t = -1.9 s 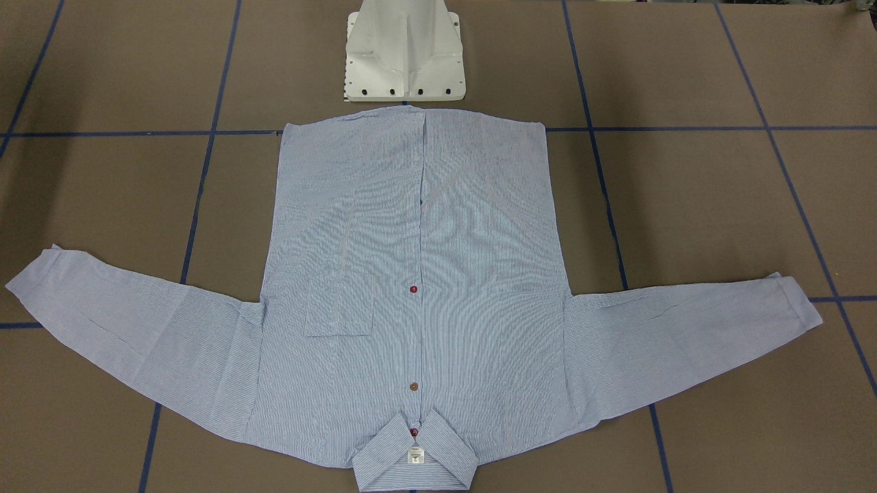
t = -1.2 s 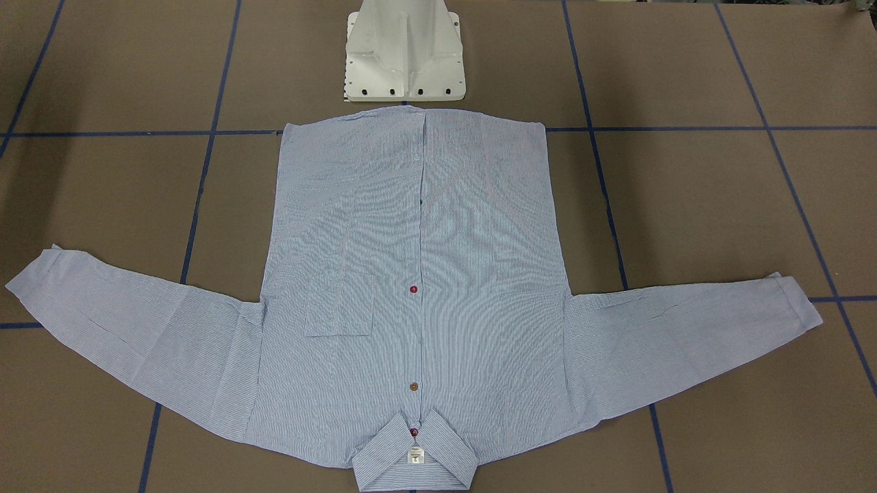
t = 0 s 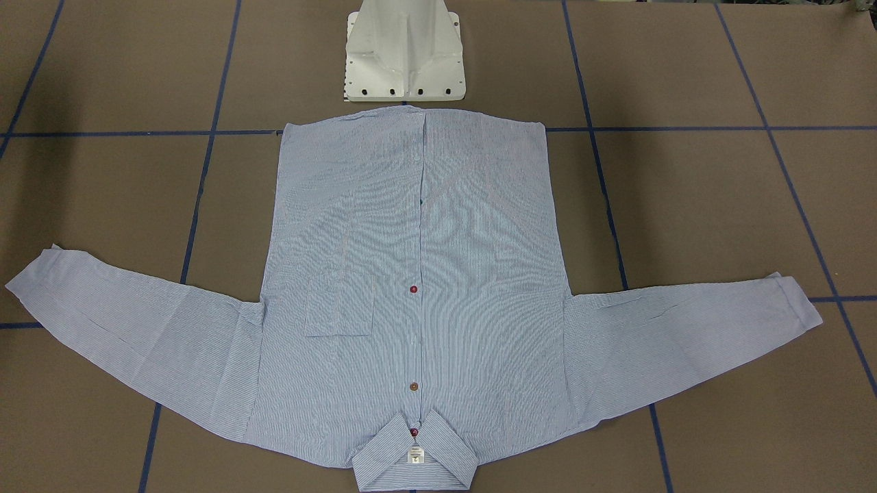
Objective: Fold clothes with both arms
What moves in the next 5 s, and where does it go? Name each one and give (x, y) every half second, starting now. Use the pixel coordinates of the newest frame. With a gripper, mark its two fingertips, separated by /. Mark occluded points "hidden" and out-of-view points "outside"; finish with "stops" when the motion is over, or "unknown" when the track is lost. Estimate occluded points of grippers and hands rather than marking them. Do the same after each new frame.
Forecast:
robot's right gripper: outside outside outside (47, 244)/(0, 244) (64, 250)/(23, 250) (57, 257)/(29, 256) (57, 257)/(32, 257) (60, 256)/(38, 256) (58, 257)/(44, 257) (52, 254)/(52, 254) (87, 261)/(86, 261)

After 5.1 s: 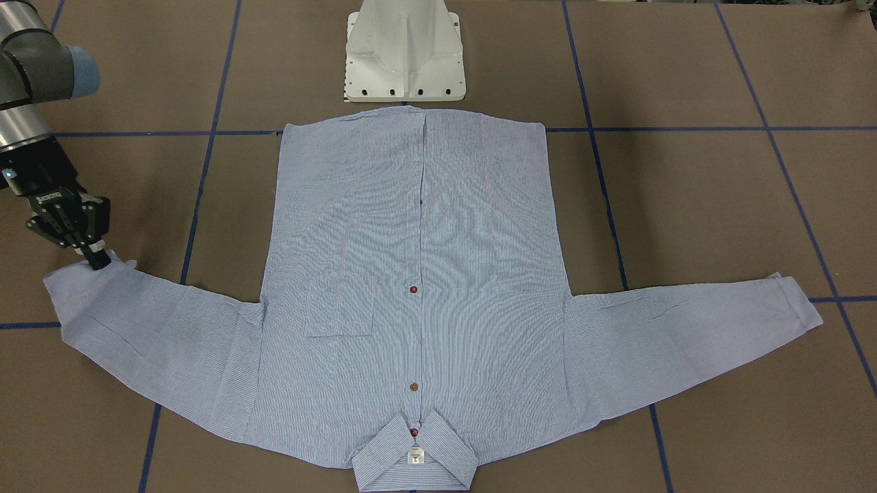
blue striped shirt: (421, 301) (435, 301) (449, 300) (457, 300) stops
robot's left gripper: outside outside outside outside outside outside outside outside outside outside/(873, 229) (855, 274)/(811, 264)
robot's right gripper: (106, 268)/(106, 268) (278, 282)/(278, 282) (416, 275)/(416, 275) (472, 272)/(472, 272) (490, 276)/(490, 276) (514, 273)/(511, 274) (521, 271)/(481, 270) (445, 302)/(384, 296) (260, 286)/(186, 295) (72, 263)/outside (11, 251)/outside

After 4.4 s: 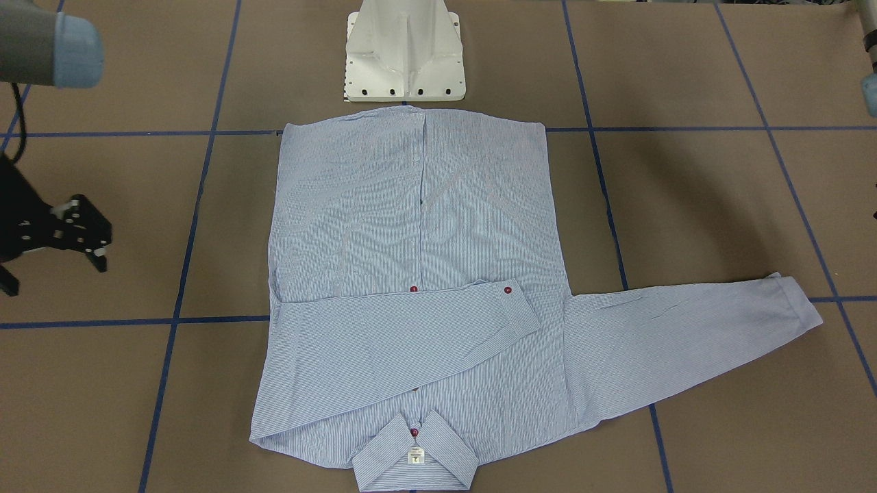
blue striped shirt: (459, 299) (459, 299) (459, 299) (459, 299) (459, 299) (459, 299) (458, 299) (457, 299) (448, 299) (436, 297) (424, 296)
robot's left gripper: outside (867, 270)/(822, 259) (828, 278)/(793, 271) (809, 283)/(778, 277) (800, 297)/(771, 291) (791, 293)/(780, 290) (780, 281)/(780, 281) (754, 278)/(754, 278) (700, 303)/(700, 303) (546, 309)/(545, 309) (429, 294)/(429, 294)
robot's right gripper: (103, 268)/(23, 290) (14, 251)/outside stops

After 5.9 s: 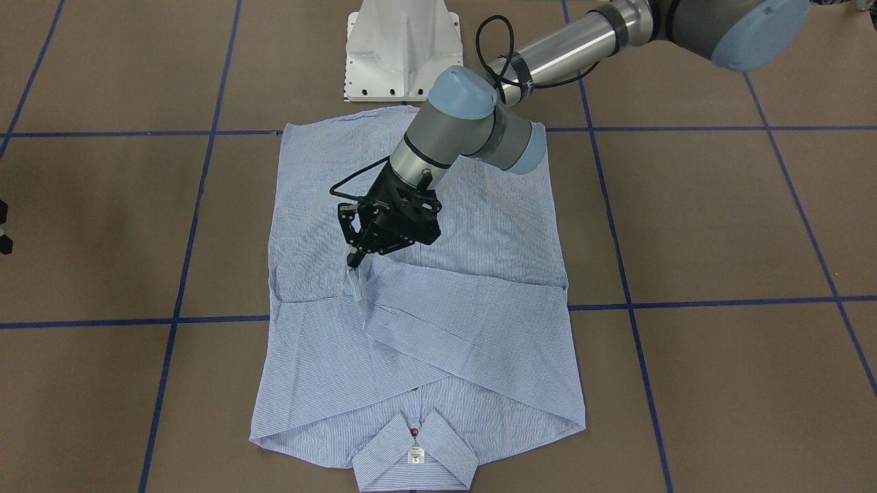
robot's left gripper: (352, 265)/(352, 265) (347, 255)/(336, 251) (381, 246)/(337, 229) (460, 199)/(412, 175) (541, 171)/(495, 152) (559, 144)/(518, 134) (557, 131)/(520, 126) (546, 133)/(528, 132) (535, 133)/(534, 133) (530, 131)/(530, 131) (526, 127)/(525, 126)
robot's right gripper: (8, 250)/outside (9, 251)/outside (41, 240)/outside (179, 183)/(117, 193) (259, 130)/(208, 133) (276, 116)/(227, 118) (278, 115)/(230, 117) (279, 115)/(231, 117) (279, 116)/(231, 118) (286, 115)/(240, 116) (299, 126)/(266, 126)

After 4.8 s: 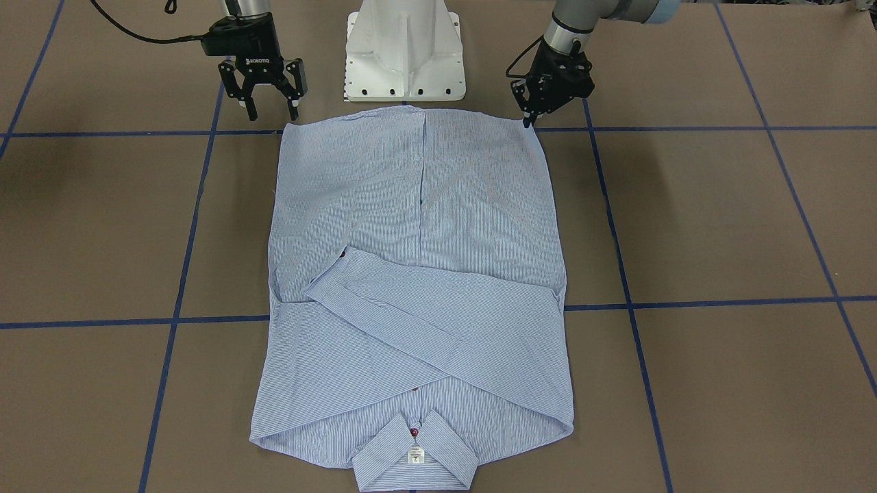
blue striped shirt: (417, 292) (417, 292) (417, 292) (417, 292) (417, 292) (417, 292) (417, 292) (417, 292) (416, 291) (412, 252) (415, 220)
robot's left gripper: (527, 128)/(526, 128) (524, 126)/(523, 125) (522, 125)/(521, 125) (522, 124)/(521, 124) (522, 125)/(521, 125) (522, 125)/(521, 125) (521, 124)/(521, 124) (521, 124)/(520, 124) (519, 119)/(518, 119) (514, 59)/(514, 59) (539, 14)/(539, 14)
robot's right gripper: (296, 119)/(254, 119) (301, 135)/(276, 135) (300, 138)/(276, 137) (298, 134)/(280, 134) (294, 133)/(278, 133) (296, 131)/(283, 131) (298, 129)/(284, 129) (297, 130)/(285, 130) (290, 128)/(290, 128) (262, 76)/(261, 76) (250, 46)/(250, 46)

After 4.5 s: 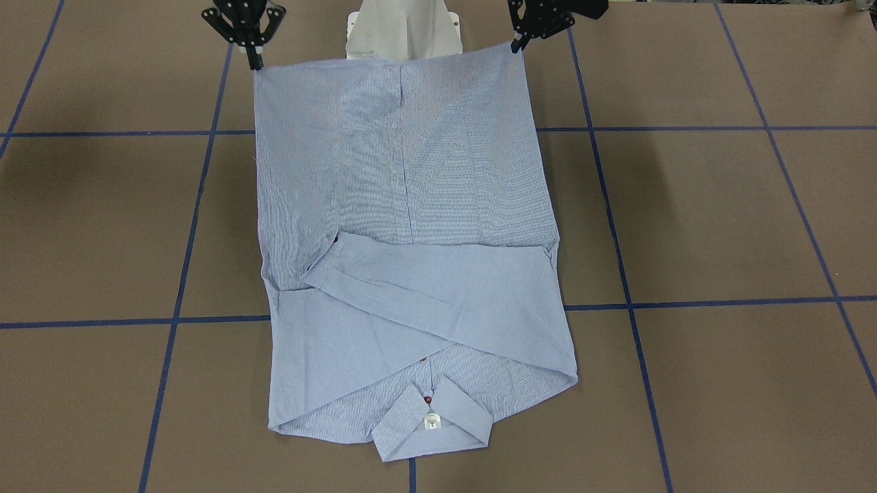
blue striped shirt: (411, 249) (415, 217) (420, 236) (424, 267) (425, 282) (426, 292) (425, 293) (424, 294) (424, 299) stops
robot's left gripper: (516, 51)/(515, 51) (539, 18)/(539, 18) (539, 124)/(539, 124) (570, 204)/(569, 204) (578, 257)/(577, 257) (578, 322)/(577, 322) (590, 337)/(589, 337) (595, 341)/(594, 340) (604, 341)/(585, 337) (619, 289)/(567, 273) (601, 238)/(557, 224)
robot's right gripper: (259, 70)/(258, 70) (252, 48)/(251, 48) (267, 116)/(266, 116) (269, 212)/(269, 212) (280, 269)/(279, 269) (290, 341)/(289, 341) (267, 360)/(266, 360) (260, 364)/(259, 364) (281, 366)/(253, 365) (299, 349)/(241, 349) (297, 345)/(239, 345)

